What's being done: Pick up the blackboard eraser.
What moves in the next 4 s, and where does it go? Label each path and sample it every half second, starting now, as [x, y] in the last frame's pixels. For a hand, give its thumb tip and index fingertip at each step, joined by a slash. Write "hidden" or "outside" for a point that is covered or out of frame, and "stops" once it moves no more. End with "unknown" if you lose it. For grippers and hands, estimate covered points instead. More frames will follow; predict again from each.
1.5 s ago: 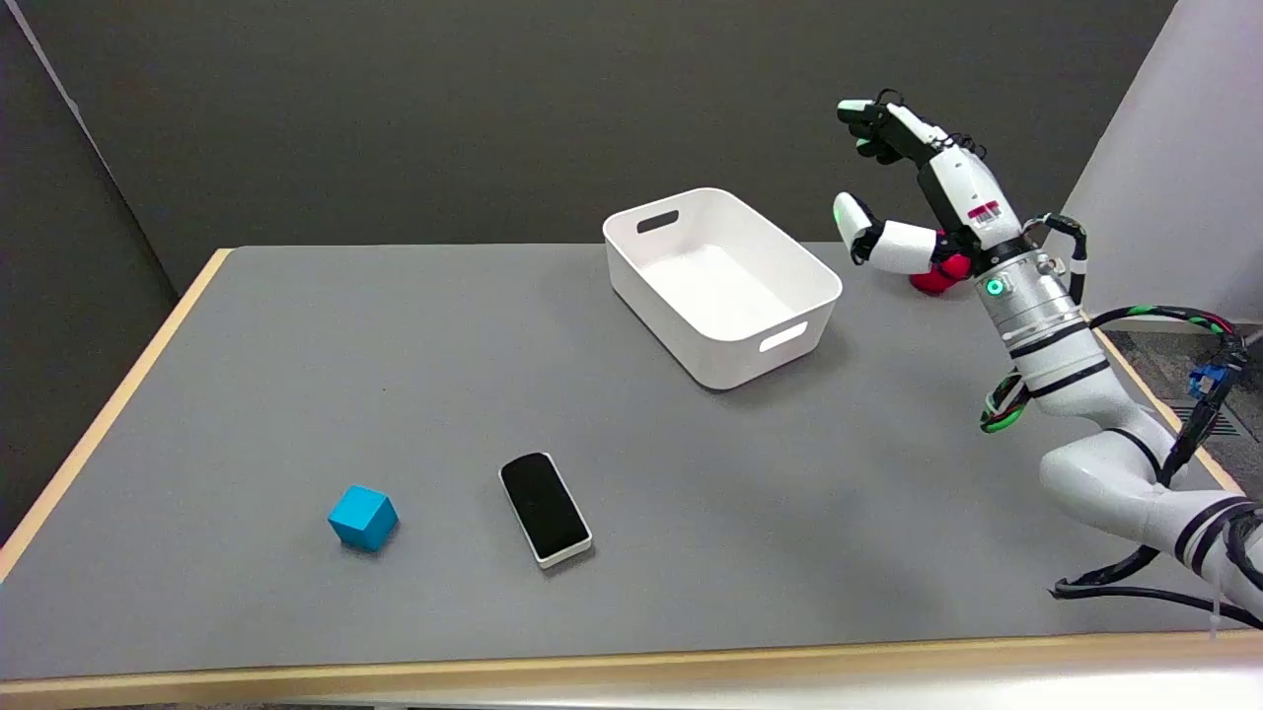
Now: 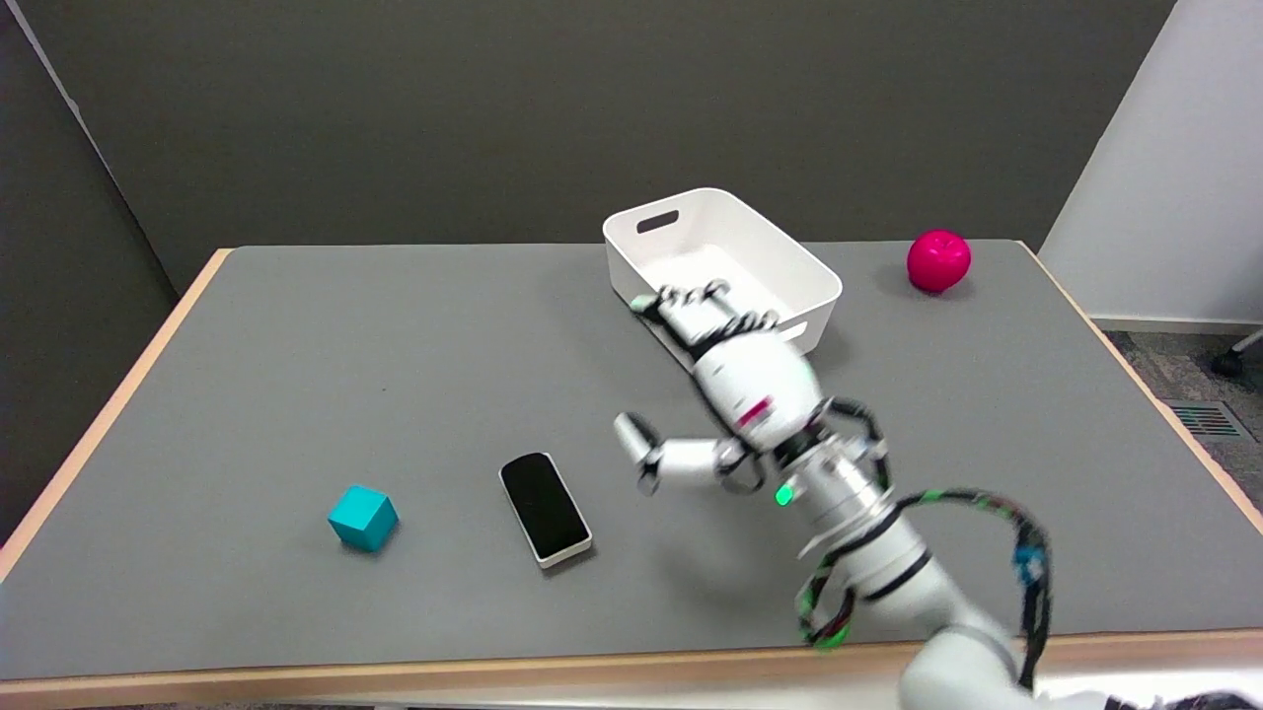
white five-fingered robot hand: [622, 420]/[635, 304] [543, 489]/[560, 365] [490, 536]/[513, 403] [482, 549]/[512, 409] [487, 552]/[516, 415] [496, 542]/[525, 414] [511, 531]/[537, 414] [529, 527]/[543, 428] [533, 519]/[551, 440]

